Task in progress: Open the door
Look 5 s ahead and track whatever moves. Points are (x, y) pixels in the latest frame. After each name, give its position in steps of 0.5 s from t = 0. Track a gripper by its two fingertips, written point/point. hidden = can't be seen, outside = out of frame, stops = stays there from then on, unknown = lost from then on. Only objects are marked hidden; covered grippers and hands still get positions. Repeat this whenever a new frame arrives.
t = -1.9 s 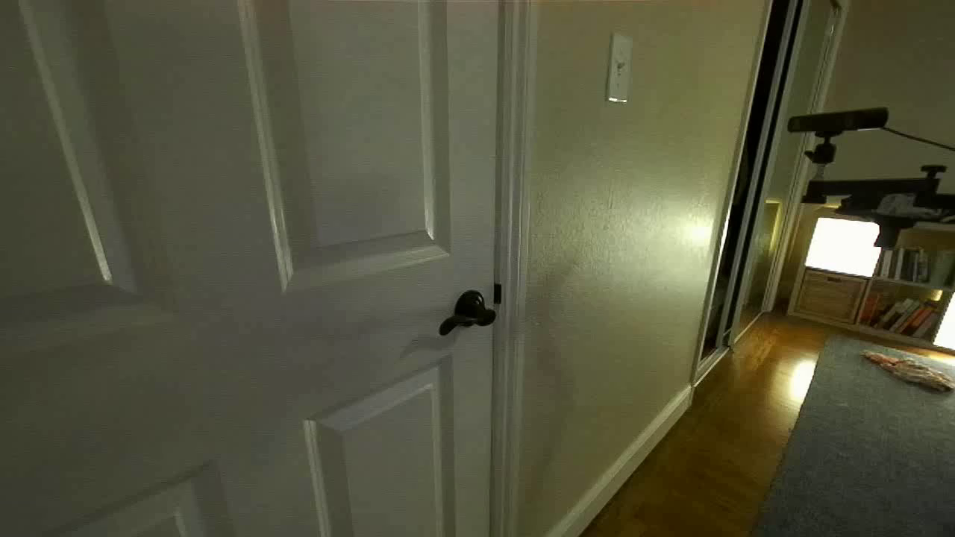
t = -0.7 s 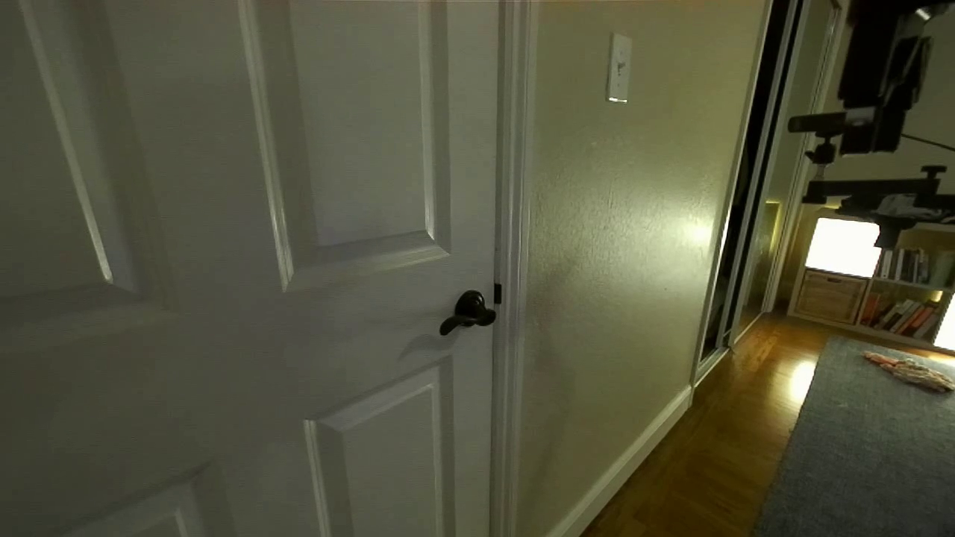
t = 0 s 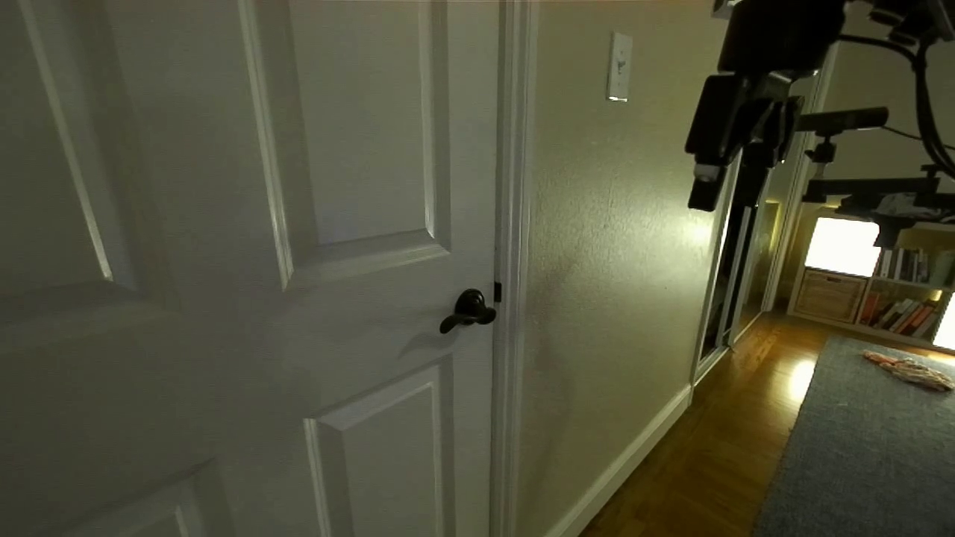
gripper: (741, 203)/(702, 206) (742, 203)/(702, 206) (701, 262)/(639, 262) (606, 312)/(537, 298) (539, 317)/(483, 292) (492, 331)/(446, 306) (460, 328)/(440, 317) (460, 332)/(447, 325) (472, 361)/(467, 358) (539, 423)/(533, 422) (525, 366)/(495, 358)

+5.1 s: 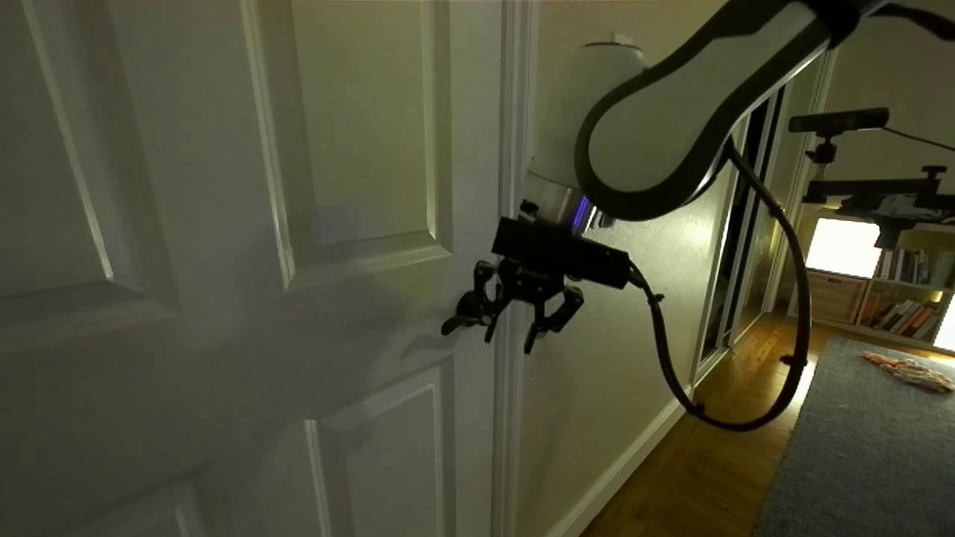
gripper: (524, 351)/(489, 341) (520, 297)/(462, 275) (498, 306)/(443, 283) (482, 321)/(441, 304) (469, 329)/(452, 322) (468, 333)/(463, 331) (470, 327)/(451, 321) (476, 336)/(434, 323) (462, 342)/(442, 335) (454, 344)/(443, 339) (447, 344)/(443, 342)

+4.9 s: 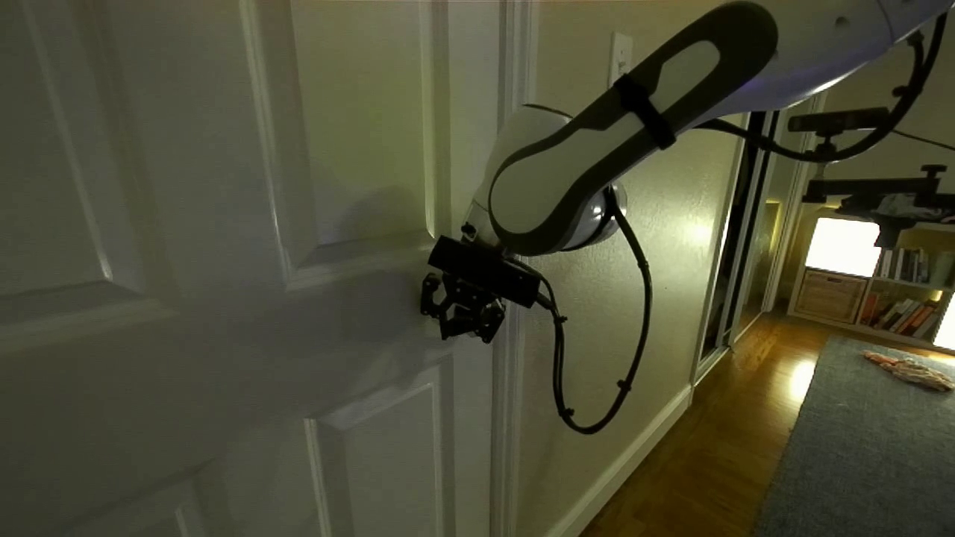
gripper: (448, 344)/(443, 341) (457, 340)/(442, 333) (497, 308)/(452, 292) (519, 287)/(458, 268) (520, 300)/(462, 284) (502, 323)/(451, 309) (487, 324)/(453, 315) (472, 324)/(456, 320) (470, 332)/(469, 331) stops

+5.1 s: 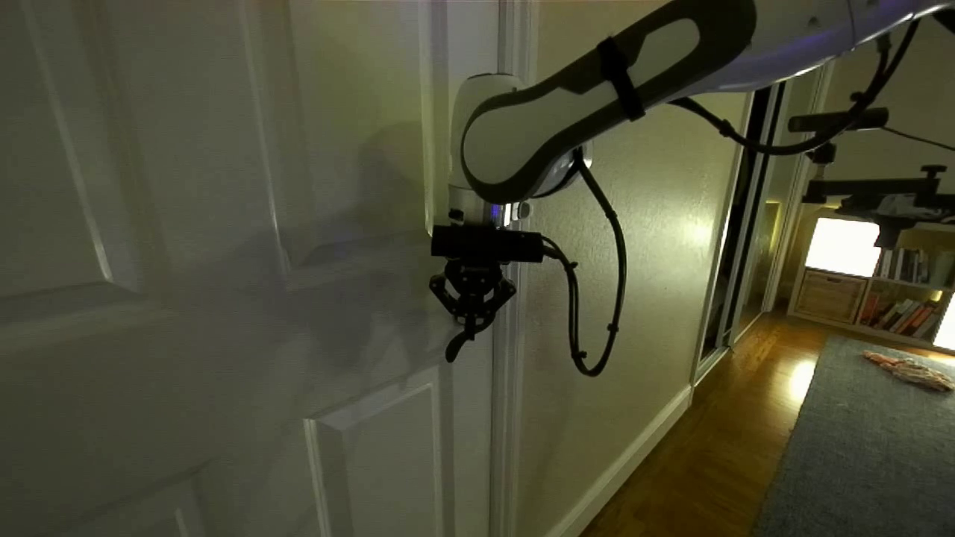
white paneled door: (249, 268) (249, 268) (249, 268) (249, 268) (249, 268) (249, 268) (249, 268) (254, 268) (265, 268) (280, 268) (292, 268)
dark lever door handle: (470, 324) (471, 325) (470, 323) (469, 316) (469, 315) (470, 321) (471, 324) (481, 330) (498, 341) (523, 355) (547, 362)
gripper: (469, 338)/(468, 337) (470, 340)/(469, 340) (467, 338)/(465, 338) (446, 315)/(445, 315) (448, 316)/(447, 315) (450, 328)/(448, 328) (452, 335)/(450, 334) (456, 338)/(454, 338) (476, 373)/(475, 373) (496, 389)/(495, 389) (550, 351)/(531, 352)

